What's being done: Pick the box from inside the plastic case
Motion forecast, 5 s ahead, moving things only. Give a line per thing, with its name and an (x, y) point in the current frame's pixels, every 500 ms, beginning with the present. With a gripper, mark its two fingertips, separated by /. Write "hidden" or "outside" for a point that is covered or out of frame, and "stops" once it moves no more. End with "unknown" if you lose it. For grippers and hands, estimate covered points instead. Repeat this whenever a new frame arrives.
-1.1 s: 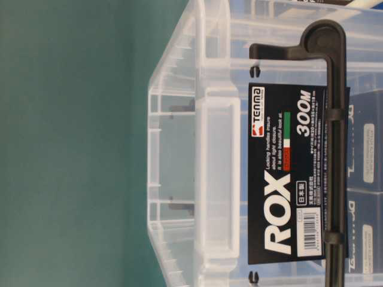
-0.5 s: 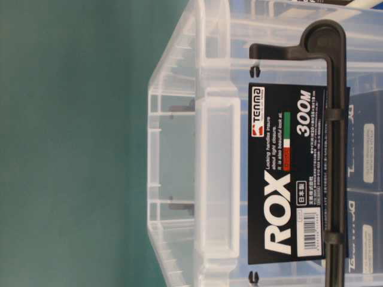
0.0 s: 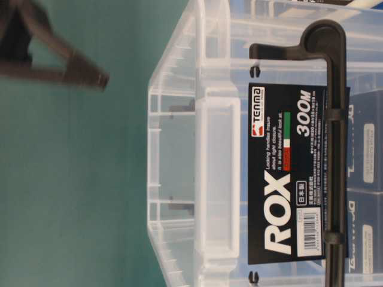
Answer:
small black box with white label: hidden hidden hidden hidden hidden hidden hidden (227, 197) (71, 131) (13, 32) hidden
black robot gripper: (104, 87)/(108, 79) (146, 156)/(147, 153) (218, 193)/(213, 186) (282, 220)/(269, 210) (311, 216)/(292, 206) (328, 214)/(310, 205) (323, 207)/(310, 201) (232, 199)/(227, 193) (92, 160)/(99, 158) outside outside

